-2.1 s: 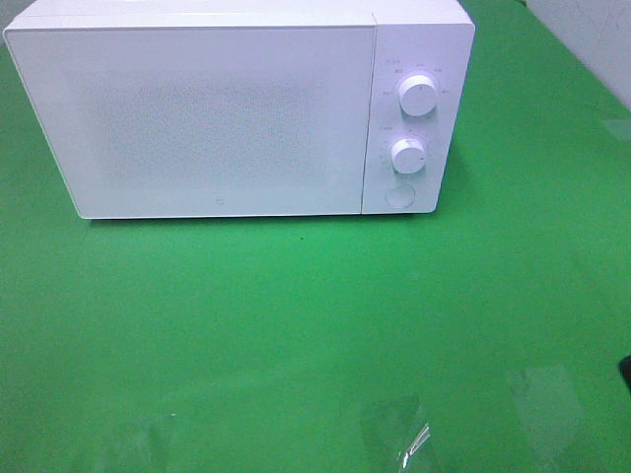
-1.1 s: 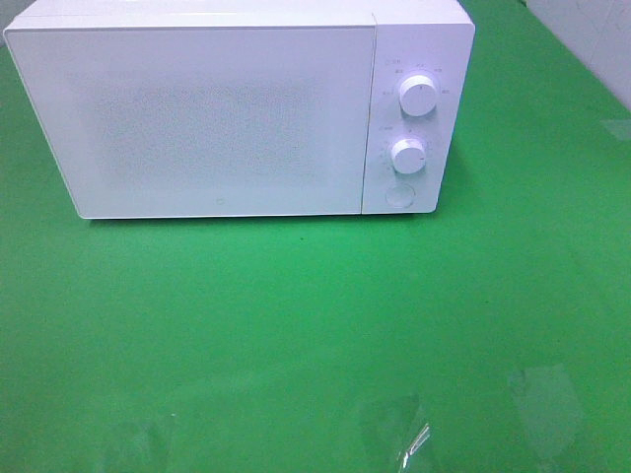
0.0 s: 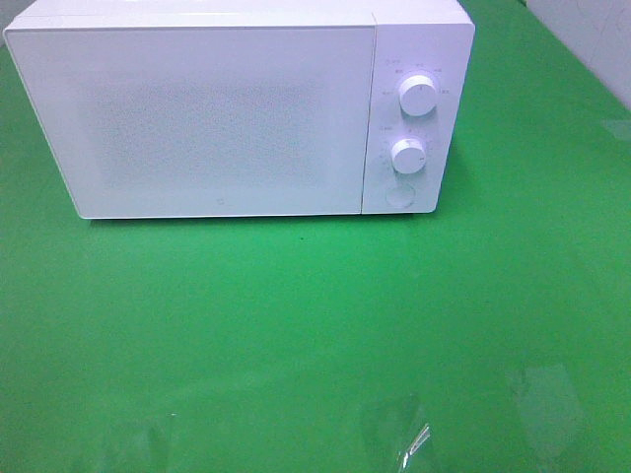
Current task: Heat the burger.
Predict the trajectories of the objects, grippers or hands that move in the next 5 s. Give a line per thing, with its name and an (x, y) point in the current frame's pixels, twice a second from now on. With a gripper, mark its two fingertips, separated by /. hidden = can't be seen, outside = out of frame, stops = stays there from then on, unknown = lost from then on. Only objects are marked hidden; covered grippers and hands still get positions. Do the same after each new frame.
black robot gripper: outside outside outside (608, 87)/(616, 84) (563, 104)/(572, 102) (498, 138)/(508, 136) (446, 175)/(455, 174) (449, 185)/(458, 184) (446, 215)/(452, 211) (438, 246)/(440, 239) (427, 252)/(429, 245)

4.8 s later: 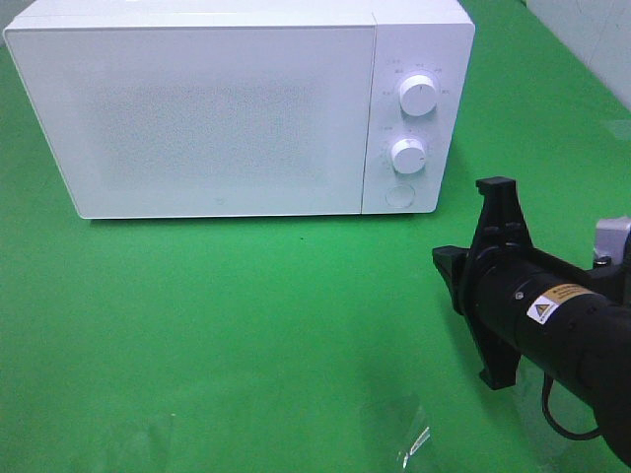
white microwave door: (205, 124) (205, 124) (205, 124) (205, 124) (205, 124) (205, 124) (204, 126) (183, 154) (140, 201) (114, 219) (114, 219)
black robot gripper: (435, 256)/(437, 249) (416, 246)/(418, 239) (410, 217)/(411, 210) (403, 204)/(404, 197) (399, 199)/(400, 192) (398, 197)/(399, 190) (395, 194)/(396, 187) (392, 195)/(393, 188) (392, 193)/(393, 186) (392, 187)/(393, 180) (393, 198)/(395, 191)

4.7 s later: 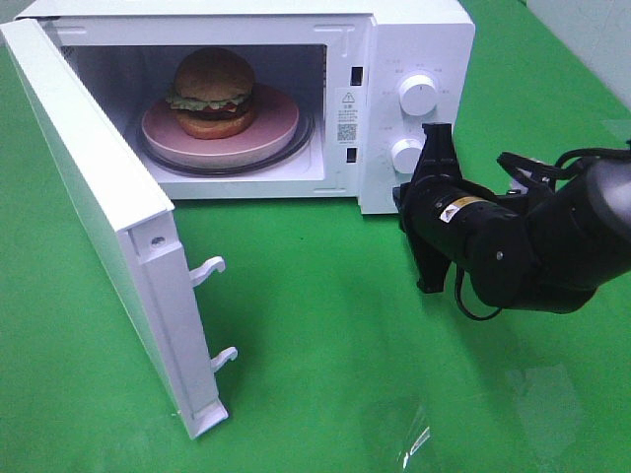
black robot gripper: (395, 196)/(396, 189) (392, 200)/(394, 193) (388, 212)/(401, 206) (383, 231)/(414, 225) (381, 230)/(381, 192) (414, 227)/(382, 155) (401, 227)/(358, 115) (341, 209)/(307, 92) (305, 200)/(270, 92) (272, 199)/(246, 104) (251, 192)/(231, 104)

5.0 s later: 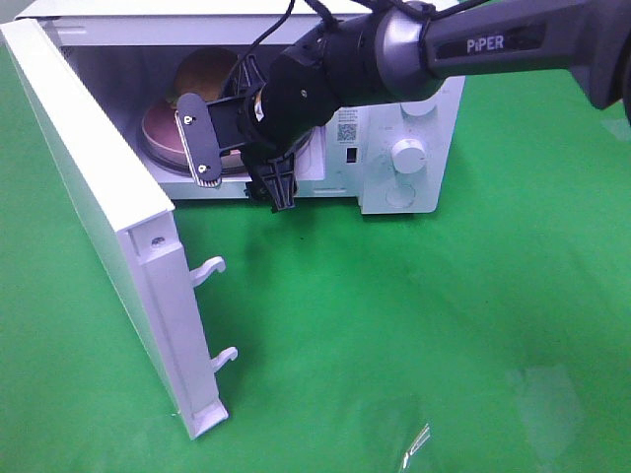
pink plate: (221, 125) (221, 125) (221, 125) (221, 126) (224, 128) (227, 131) (230, 136) (233, 143) (236, 149) (262, 158) (294, 168)
burger with lettuce: (213, 94) (213, 94) (213, 94) (213, 94) (215, 96) (217, 99) (218, 102) (218, 107) (218, 112) (242, 118) (271, 123)
black robot gripper: (251, 192)/(231, 104) (243, 195)/(225, 110) (240, 197)/(224, 116) (236, 195)/(225, 127) (236, 185)/(228, 140) (236, 175)/(232, 152) (245, 177)/(242, 163) (259, 185)/(255, 171) (273, 193)/(268, 180) (306, 204)/(302, 189) (344, 215)/(340, 200)

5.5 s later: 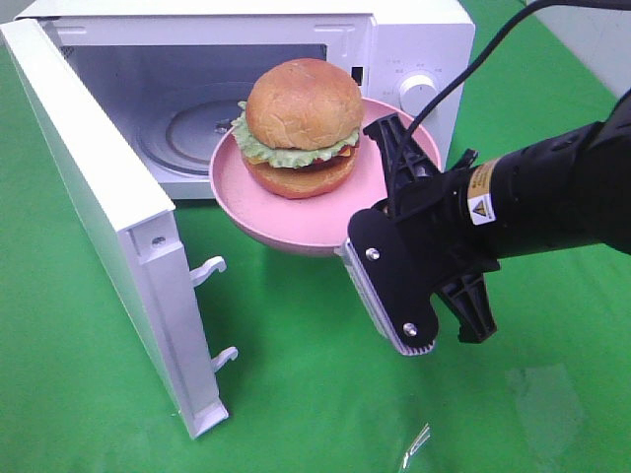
pink plate: (325, 177) (392, 211) (475, 213) (552, 203) (618, 200) hidden hidden hidden hidden hidden hidden
burger with lettuce: (301, 129) (373, 154) (464, 149) (548, 145) (617, 152) hidden hidden hidden hidden hidden hidden
black robot gripper: (383, 227)/(378, 210) (445, 290)/(436, 270) (514, 308)/(506, 283) outside outside outside outside outside outside outside outside

